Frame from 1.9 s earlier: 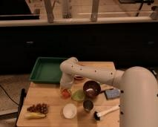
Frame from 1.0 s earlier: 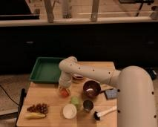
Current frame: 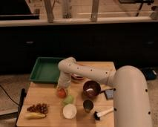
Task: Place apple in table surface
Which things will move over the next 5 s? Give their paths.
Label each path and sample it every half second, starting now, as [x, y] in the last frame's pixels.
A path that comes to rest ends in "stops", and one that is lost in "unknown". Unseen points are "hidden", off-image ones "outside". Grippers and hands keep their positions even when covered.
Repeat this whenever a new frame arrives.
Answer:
light green cup: [68, 101] [70, 104] stops

